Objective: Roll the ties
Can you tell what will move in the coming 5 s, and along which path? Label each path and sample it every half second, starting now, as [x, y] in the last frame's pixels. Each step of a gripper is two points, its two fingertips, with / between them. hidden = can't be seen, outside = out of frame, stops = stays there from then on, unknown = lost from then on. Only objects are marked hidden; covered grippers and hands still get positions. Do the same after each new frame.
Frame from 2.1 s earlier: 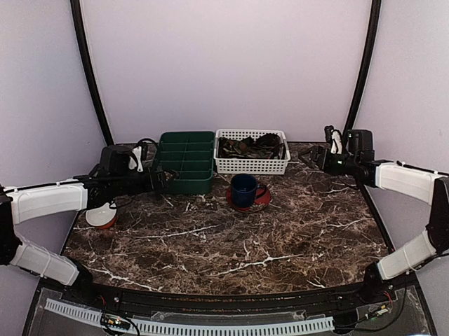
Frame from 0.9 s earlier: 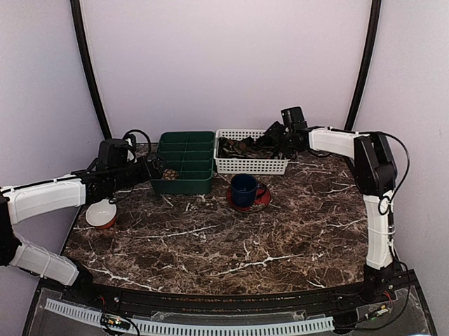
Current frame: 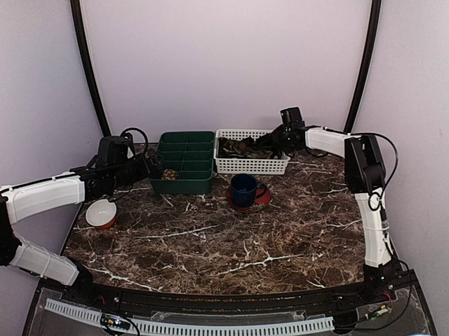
brown patterned tie: [269, 144] [280, 130] [307, 107] [353, 113] [317, 184] [251, 232] [246, 241] [246, 241] [251, 242] [265, 242] [265, 242]
robot's left gripper: [140, 169]/[162, 158] [140, 165]/[162, 156] [142, 161]/[164, 154] [146, 159]/[167, 154] [141, 153]/[162, 151] [132, 155]/[154, 152] [169, 175]/[184, 181] [194, 198]/[207, 207] [199, 190]/[212, 199] [200, 190]/[213, 199] [226, 193]/[238, 204]
robot's right gripper: [276, 141]/[276, 141] [296, 78]/[296, 78] [328, 23]/[328, 23] outside [264, 148]/[264, 148] [174, 235]/[180, 231] [257, 179]/[265, 180] [287, 205]/[293, 210] [313, 217]/[316, 223] [310, 183]/[319, 189] [279, 195]/[289, 194]

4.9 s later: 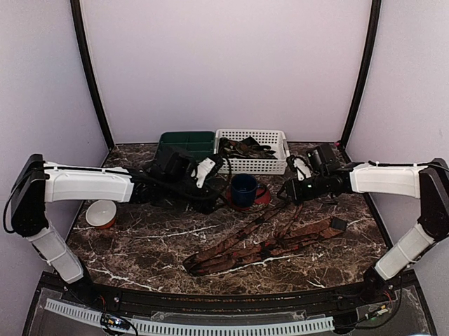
brown patterned tie: [265, 242] [265, 242] [265, 242] [263, 242] [259, 242] [252, 246] [250, 247] [250, 248] [263, 236] [275, 225] [279, 221]
robot's left gripper: [214, 192]/[227, 203] [261, 212]/[270, 223] [264, 214]/[270, 222] [257, 208]/[257, 208] [192, 208]/[192, 208] [162, 222]/[163, 227] [179, 207]/[186, 230] [227, 246]/[230, 259] [260, 247]/[262, 254] [248, 225]/[251, 238] [173, 204]/[187, 210]
robot's right gripper: [278, 195]/[288, 194] [300, 186]/[309, 189] [302, 188]/[310, 192] [302, 187]/[309, 190] [287, 195]/[292, 198] [273, 220]/[277, 221] [278, 239]/[282, 240] [279, 239]/[282, 240] [300, 223]/[306, 227] [303, 209]/[308, 212] [247, 206]/[255, 206]

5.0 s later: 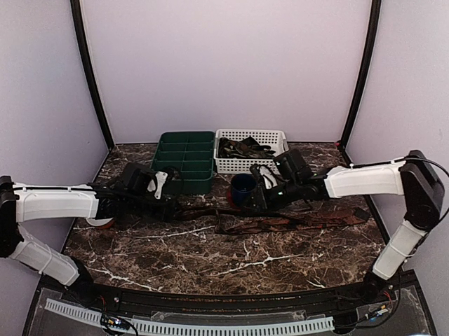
brown patterned tie: [279, 220] [279, 220] [276, 222] [274, 224] [274, 225] [274, 230] [274, 232] [274, 232] [274, 232] [273, 228] [277, 228]
robot's left gripper: [169, 205]/[184, 210] [156, 200]/[171, 202] [152, 201]/[167, 201] [162, 207]/[171, 207] [175, 208]/[175, 208] [178, 220]/[178, 220] [164, 214]/[173, 243] [194, 223]/[202, 250] [211, 238]/[215, 259] [206, 233]/[207, 242] [213, 233]/[215, 245]
robot's right gripper: [242, 207]/[251, 207] [203, 218]/[215, 213] [188, 244]/[197, 236] [193, 254]/[204, 240] [230, 213]/[243, 207] [249, 195]/[261, 192] [260, 194]/[278, 190] [280, 181]/[299, 181] [283, 188]/[300, 190] [293, 195]/[309, 203] [296, 212]/[312, 226]

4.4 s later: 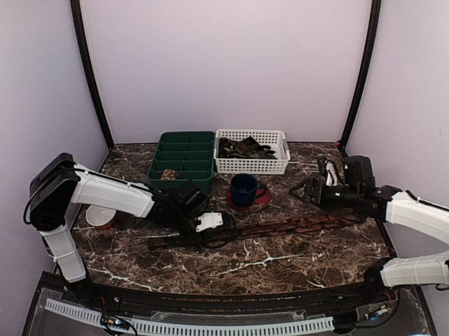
brown patterned tie: [272, 228] [276, 228] [280, 228] [286, 226] stops
robot's left gripper: [205, 233]/[206, 243] [213, 232]/[214, 245] [224, 236]/[225, 245] [246, 226]/[248, 241] [198, 196]/[214, 215] [142, 175]/[161, 172] [139, 178]/[157, 174] [130, 185]/[151, 180] [130, 184]/[150, 179] [130, 186]/[151, 180] [136, 189]/[157, 185]
robot's right gripper: [291, 192]/[307, 199] [297, 212]/[313, 226] [311, 207]/[327, 222] [325, 204]/[340, 221] [284, 187]/[294, 198] [185, 210]/[196, 217] [156, 228]/[167, 238] [157, 229]/[170, 244] [171, 216]/[183, 232] [179, 224]/[191, 238] [202, 216]/[213, 230]

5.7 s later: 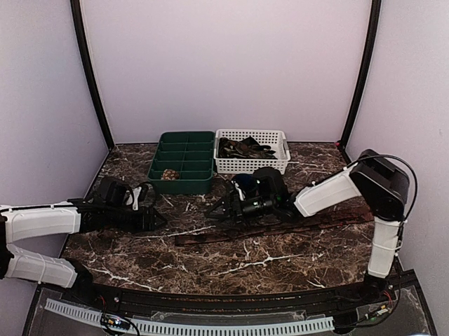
robot's left gripper: [154, 224]/[167, 222] [172, 242]/[180, 241] [178, 239]/[178, 239] [179, 233]/[179, 233] [202, 229]/[202, 229] [216, 233]/[221, 232] [217, 234]/[220, 233] [212, 231]/[219, 232] [202, 220]/[212, 236] [216, 231]/[221, 246] [216, 232]/[219, 246]
robot's right gripper: [206, 215]/[216, 224] [222, 227]/[224, 227] [219, 237]/[220, 237] [206, 241]/[208, 241] [227, 219]/[232, 221] [229, 224]/[235, 227] [222, 226]/[228, 229] [224, 233]/[225, 233] stops

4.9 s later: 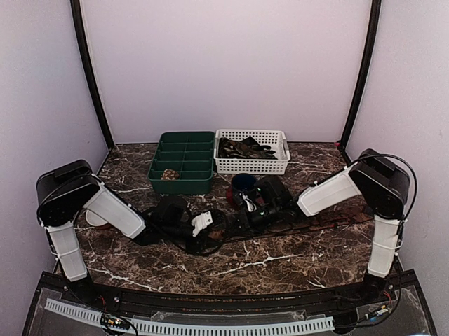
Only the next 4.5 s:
brown patterned tie: [293, 225] [293, 225] [293, 225] [293, 225] [293, 225] [294, 226] [295, 227] [296, 228] [297, 230] [298, 234]
robot's left gripper: [217, 235]/[219, 244] [206, 221]/[213, 234] [209, 232]/[216, 228] [218, 235]/[228, 225] [213, 236]/[224, 226] [208, 223]/[221, 238] [220, 235]/[224, 246] [222, 238]/[224, 247] [224, 239]/[226, 248] [227, 244]/[228, 252]
robot's right gripper: [227, 232]/[227, 232] [228, 236]/[228, 236] [229, 235]/[229, 235] [229, 235]/[229, 235] [229, 236]/[229, 236] [229, 236]/[229, 236] [229, 236]/[231, 236] [268, 211]/[273, 214] [300, 213]/[305, 217] [308, 221]/[313, 225]

